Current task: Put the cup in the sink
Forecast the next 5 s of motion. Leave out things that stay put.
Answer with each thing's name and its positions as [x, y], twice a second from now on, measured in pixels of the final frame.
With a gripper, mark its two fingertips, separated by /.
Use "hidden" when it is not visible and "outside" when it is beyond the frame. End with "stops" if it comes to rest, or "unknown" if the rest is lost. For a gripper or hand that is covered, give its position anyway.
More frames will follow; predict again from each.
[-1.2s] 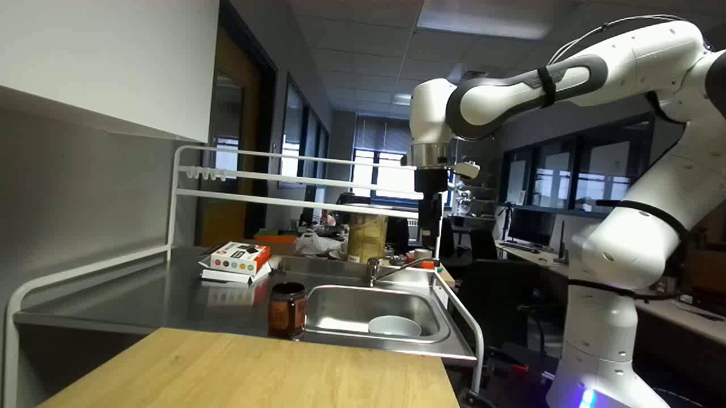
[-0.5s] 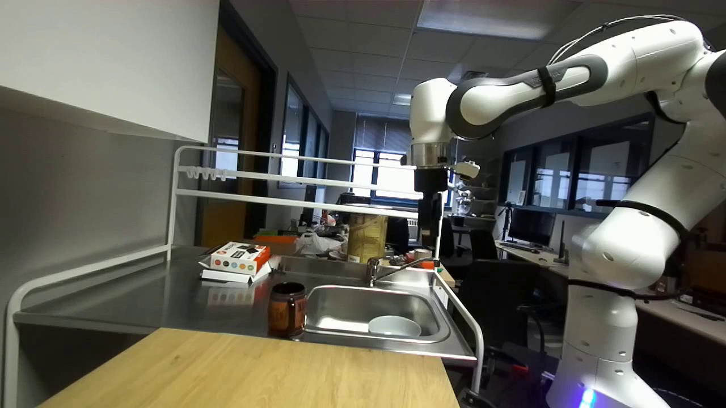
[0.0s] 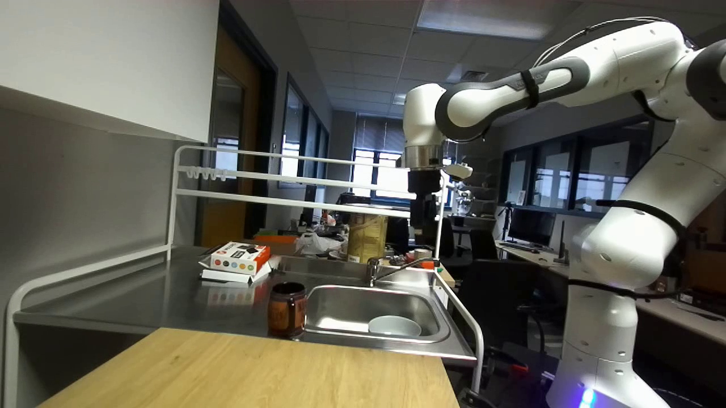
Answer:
brown mug: [287, 309] [287, 309] [287, 309] [287, 309] [287, 309] [287, 309] [287, 309] [287, 309] [282, 304] [290, 296] [304, 286]
gripper: [428, 235]/[420, 243] [391, 232]/[377, 238] [344, 237]/[323, 241] [314, 252]/[289, 257] [311, 269]/[285, 278] [315, 276]/[290, 288] [315, 284]/[290, 296] [309, 296]/[296, 303] [299, 291]/[297, 292] [297, 273]/[295, 273] [318, 260]/[316, 260]

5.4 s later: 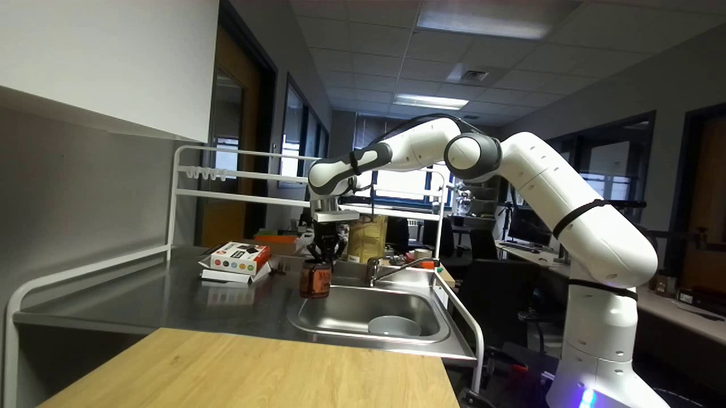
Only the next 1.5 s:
brown mug: [315, 279] [332, 311] [345, 331] [343, 334]
gripper: [331, 272]/[328, 272] [347, 301]/[345, 302] [360, 325]/[357, 326] [356, 329]/[354, 330]

